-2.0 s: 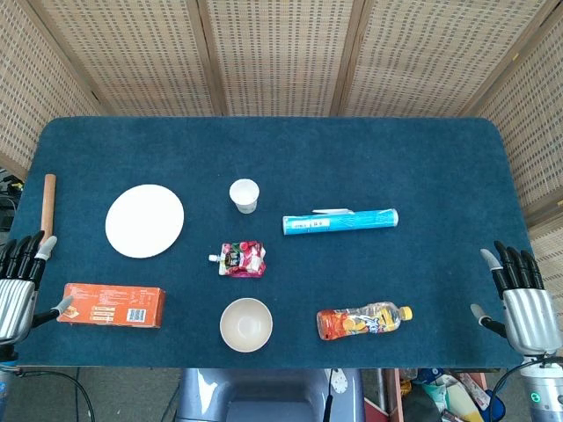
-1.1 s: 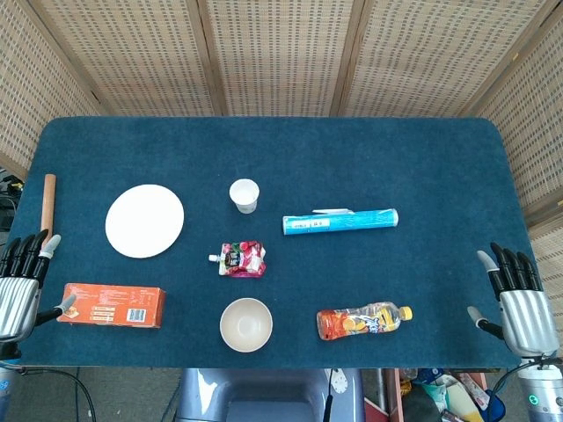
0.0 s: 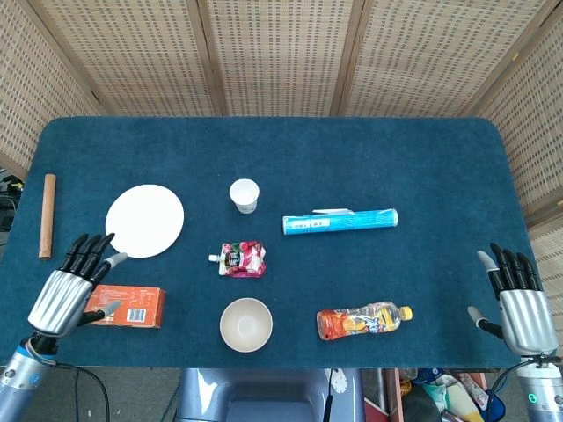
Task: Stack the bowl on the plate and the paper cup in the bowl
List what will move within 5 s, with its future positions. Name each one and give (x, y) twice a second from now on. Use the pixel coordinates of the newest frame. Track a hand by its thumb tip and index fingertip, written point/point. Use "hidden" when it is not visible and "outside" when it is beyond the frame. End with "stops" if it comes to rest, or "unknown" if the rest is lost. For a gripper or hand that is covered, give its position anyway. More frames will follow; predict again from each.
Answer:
beige bowl: (245, 324) (245, 324) (245, 324) (245, 324) (236, 309) (220, 289) (170, 240) (136, 221) (126, 218) (128, 217) (134, 216)
left robot hand: (118, 303)/(125, 255) (174, 325)/(192, 294) (204, 335)/(221, 313) (219, 333)/(231, 317) (221, 329)/(231, 313) (206, 311)/(216, 294) (160, 267)/(167, 246) (130, 247)/(134, 226) (121, 243)/(124, 222) (123, 241)/(126, 220) (129, 239)/(132, 217)
right robot hand: (470, 309)/(479, 252) (477, 307)/(489, 251) (485, 305)/(501, 249) (489, 303)/(507, 247) (489, 303)/(508, 247) (491, 305)/(509, 249) (490, 305)/(509, 248) (490, 305)/(509, 249) (491, 305)/(510, 249) (493, 305)/(513, 248) (496, 304)/(517, 248)

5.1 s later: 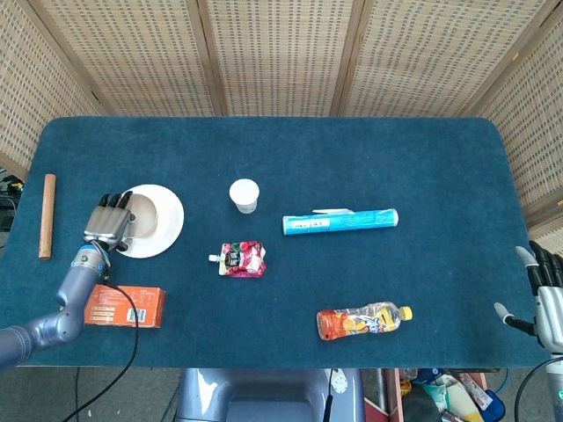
white paper cup: (245, 195) (245, 195) (245, 195) (245, 195) (245, 195) (245, 195) (245, 195) (245, 195) (248, 194) (198, 186) (136, 189)
left robot hand: (130, 239)/(133, 217) (130, 248)/(135, 207) (128, 229)/(135, 184) (157, 215)/(164, 182) (195, 207)/(202, 183) (224, 211)/(233, 188) (238, 214)/(248, 190) (243, 214)/(252, 193) (239, 213)/(248, 191) (190, 204)/(197, 182) (127, 205)/(131, 186)
right robot hand: (496, 304)/(517, 248) (496, 304)/(517, 248) (495, 304)/(516, 248) (495, 305)/(516, 248) (494, 304)/(516, 248) (500, 303)/(524, 248) (504, 302)/(530, 247) (508, 301)/(534, 246) (508, 301)/(534, 246) (506, 302)/(532, 247) (502, 304)/(528, 248)

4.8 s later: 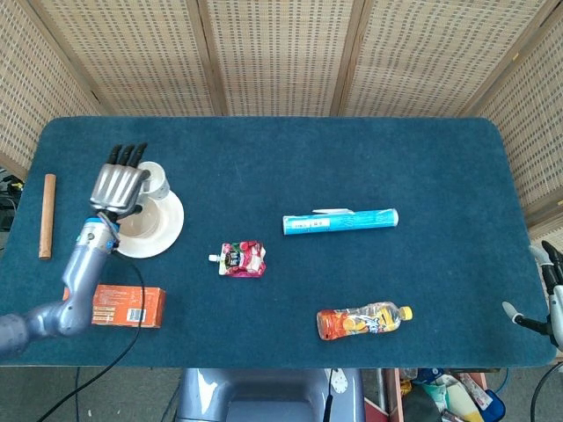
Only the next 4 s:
white paper cup: (152, 180) (111, 202) (118, 207) (131, 211) stops
left robot hand: (143, 196)/(148, 176) (103, 219)/(106, 201) (110, 223)/(114, 205) (124, 226)/(128, 208) (128, 227)/(132, 208) (133, 230)/(135, 206) (138, 231)/(142, 192) (134, 223)/(137, 175) (119, 302)/(118, 246)
right robot hand: (504, 303)/(530, 247) (499, 305)/(523, 249) (500, 305)/(524, 249) (503, 305)/(528, 249) (503, 305)/(529, 249) (505, 304)/(532, 248) (507, 304)/(533, 248) (502, 303)/(530, 246) (492, 303)/(513, 246)

